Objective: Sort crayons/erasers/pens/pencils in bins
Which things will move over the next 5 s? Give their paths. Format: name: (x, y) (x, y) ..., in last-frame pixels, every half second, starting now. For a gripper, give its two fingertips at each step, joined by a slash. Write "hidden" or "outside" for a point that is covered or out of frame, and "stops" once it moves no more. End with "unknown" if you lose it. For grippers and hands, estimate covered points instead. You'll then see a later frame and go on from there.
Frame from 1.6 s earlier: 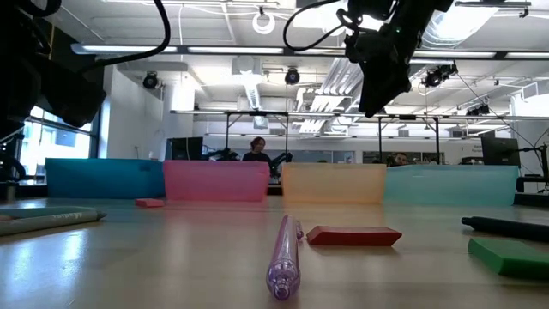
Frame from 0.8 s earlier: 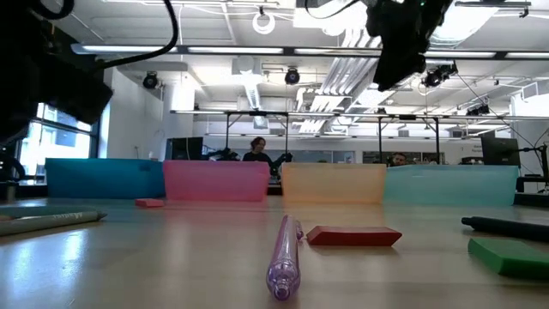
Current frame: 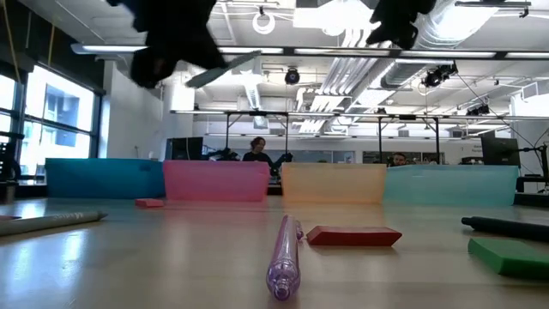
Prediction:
teal pen: (223, 69) (252, 39) (281, 9) (287, 3) (290, 6) (295, 15) (319, 45) (347, 79) (376, 113) (397, 133) (415, 155)
robot's left gripper: (226, 47)/(226, 47) outside outside outside outside outside (272, 30)/(277, 19) (250, 61)/(255, 53) (240, 73)/(245, 66) (233, 95)/(237, 90) (233, 102)/(235, 98)
robot's right gripper: (372, 25)/(370, 43) outside/(354, 18) outside outside outside outside (322, 68)/(322, 69) (354, 105)/(355, 105) (369, 113)/(369, 113) (384, 122)/(385, 122) (406, 153)/(407, 153)

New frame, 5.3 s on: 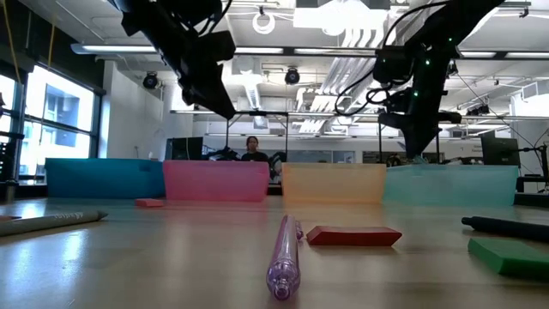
pink eraser: (149, 203) (149, 203) (149, 203) (149, 203) (149, 203) (149, 203) (149, 203) (149, 203) (148, 203) (184, 183) (244, 148)
robot's left gripper: (233, 102)/(235, 98) (233, 101)/(234, 98) (214, 115)/(215, 110) (192, 118)/(185, 113) (180, 138)/(168, 134) (163, 146)/(144, 143) (155, 175)/(134, 174) (157, 190)/(137, 191) (149, 191)/(143, 191) (210, 156)/(207, 156) (302, 71)/(303, 69)
robot's right gripper: (412, 158)/(413, 158) (415, 159)/(416, 159) (417, 161)/(418, 161) (417, 163)/(418, 163) (419, 167)/(420, 167) (421, 177)/(423, 177) (418, 176)/(426, 176) (418, 176)/(427, 176) (412, 146)/(421, 148) (411, 133)/(420, 136) (411, 133)/(419, 136)

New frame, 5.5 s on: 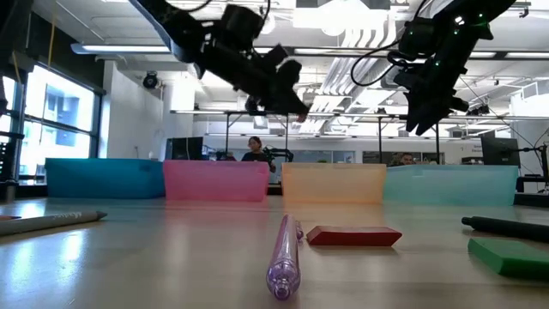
pink eraser: (304, 113) (300, 142) (294, 154) (293, 154) hidden hidden hidden hidden hidden hidden hidden
robot's left gripper: (307, 97)/(309, 96) (302, 128)/(305, 127) (293, 141)/(295, 140) (290, 142)/(297, 139) (278, 113)/(286, 110) (235, 85)/(241, 80) (215, 89)/(220, 84) (199, 97)/(204, 91) (163, 102)/(171, 95) (161, 96)/(169, 88) (162, 98)/(170, 90)
robot's right gripper: (409, 132)/(418, 135) (408, 132)/(417, 135) (400, 128)/(408, 132) (382, 116)/(390, 122) (382, 102)/(389, 111) (369, 64)/(376, 80) (346, 20)/(353, 40) (363, 30)/(372, 48) (425, 103)/(436, 114) (453, 153)/(469, 160) (465, 181)/(483, 188)

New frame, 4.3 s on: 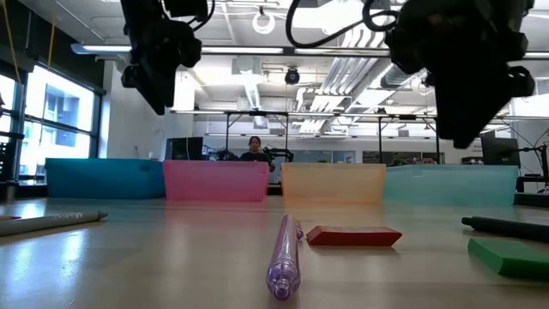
black pen: (511, 228) (511, 228) (511, 228) (511, 228) (517, 227) (521, 222) (503, 177) (475, 132) (448, 104) (432, 99) (431, 126)
robot's left gripper: (162, 98)/(170, 89) (161, 97)/(169, 88) (162, 98)/(170, 90) (162, 98)/(170, 90) (163, 98)/(171, 90) (163, 98)/(171, 90) (163, 98)/(171, 90) (163, 98)/(171, 90) (172, 97)/(180, 90) (205, 86)/(214, 77) (224, 76)/(231, 66)
robot's right gripper: (447, 138)/(459, 146) (460, 169)/(477, 177) (475, 201)/(493, 206) (480, 224)/(500, 227) (495, 226)/(502, 226) (507, 222)/(510, 221) (469, 181)/(472, 182) (418, 97)/(422, 99) (404, 68)/(407, 70) (414, 80)/(417, 81) (423, 110)/(426, 110)

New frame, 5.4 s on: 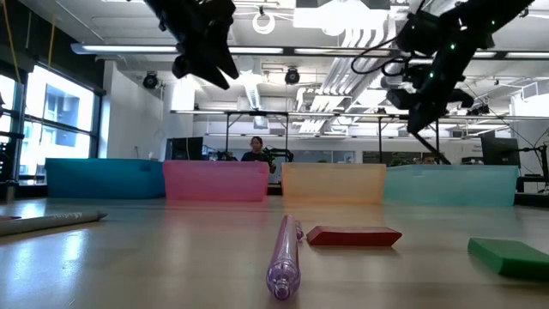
black pen: (431, 149) (431, 159) (431, 167) hidden hidden hidden hidden hidden hidden hidden hidden
pink mechanical pencil: (5, 218) (5, 218) (5, 218) (5, 218) (5, 218) (5, 218) (5, 218) (3, 216) (16, 200) (67, 177) (135, 156)
robot's left gripper: (229, 72)/(238, 62) (221, 82)/(233, 71) (186, 100)/(200, 89) (102, 93)/(120, 82) outside/(11, 41) outside outside outside outside (84, 122)/(84, 122) (201, 99)/(201, 98)
robot's right gripper: (411, 132)/(414, 131) (414, 143)/(416, 142) (414, 167)/(416, 167) (412, 174)/(417, 173) (408, 171)/(417, 169) (380, 134)/(389, 133) (379, 127)/(387, 126) (380, 127)/(389, 127) (380, 127)/(389, 126) (378, 127)/(386, 126) (367, 124)/(375, 125)

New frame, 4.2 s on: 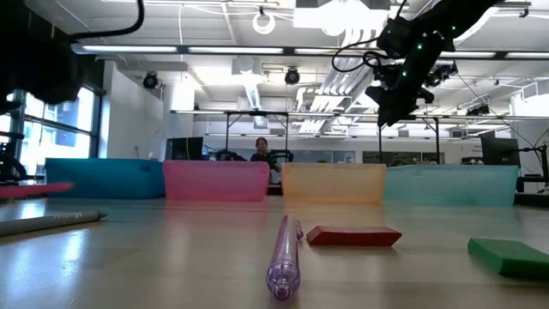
pink mechanical pencil: (26, 190) (94, 169) (162, 148) (231, 127) hidden hidden hidden hidden hidden hidden hidden
robot's left gripper: outside (146, 107)/(146, 107) (231, 92)/(231, 92) (235, 108)/(235, 108) (230, 144)/(230, 144) (221, 150)/(225, 149) (226, 141)/(234, 136) (227, 92)/(234, 85) (181, 79)/(188, 73) (127, 84)/(135, 78) (113, 75)/(121, 68)
robot's right gripper: (380, 127)/(388, 126) (374, 125)/(382, 126) (363, 122)/(371, 124) (355, 118)/(364, 121) (350, 115)/(359, 118) (340, 101)/(346, 107) (339, 86)/(345, 94) (346, 67)/(347, 78) (358, 21)/(349, 33) (399, 44)/(374, 52) (451, 54)/(395, 60)

